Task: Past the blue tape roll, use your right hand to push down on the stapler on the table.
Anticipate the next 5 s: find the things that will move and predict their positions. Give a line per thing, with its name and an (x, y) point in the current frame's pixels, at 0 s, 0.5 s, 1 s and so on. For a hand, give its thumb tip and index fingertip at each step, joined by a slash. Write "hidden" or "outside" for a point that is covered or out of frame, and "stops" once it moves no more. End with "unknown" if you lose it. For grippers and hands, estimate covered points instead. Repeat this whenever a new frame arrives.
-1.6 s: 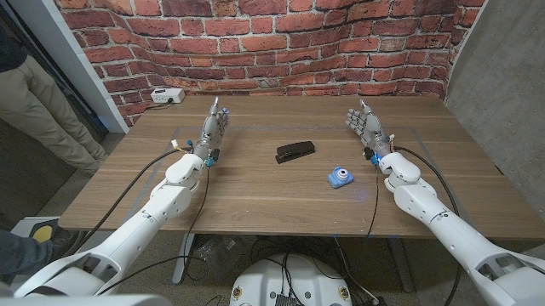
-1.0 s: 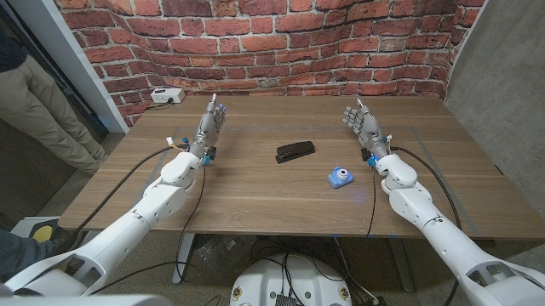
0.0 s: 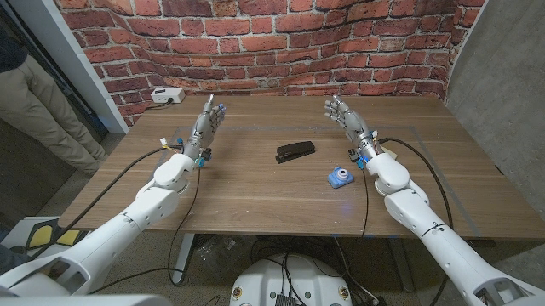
right robot hand: (334, 95)/(325, 102) (324, 95)/(318, 99) (314, 95)/(312, 97) (305, 97)/(307, 99) (297, 112)/(301, 99) (291, 121)/(295, 102) (286, 129)/(290, 109) (282, 138)/(285, 119) (280, 145)/(282, 127) (279, 149)/(281, 132) (279, 152)/(281, 136)

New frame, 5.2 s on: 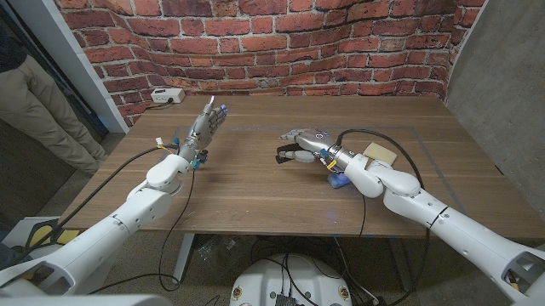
right robot hand: (278, 154)/(280, 138) (278, 157)/(279, 141) (278, 160)/(279, 144) (278, 161)/(278, 147) (279, 162)/(278, 150) stops

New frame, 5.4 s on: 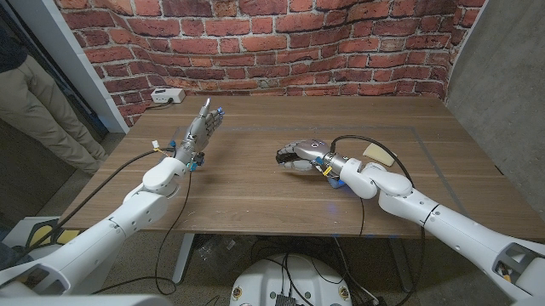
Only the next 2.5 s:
right robot hand: (279, 164)/(278, 152) (279, 163)/(278, 151) (279, 161)/(278, 149) (278, 157)/(280, 145) (278, 150)/(281, 137) (280, 143)/(281, 129)

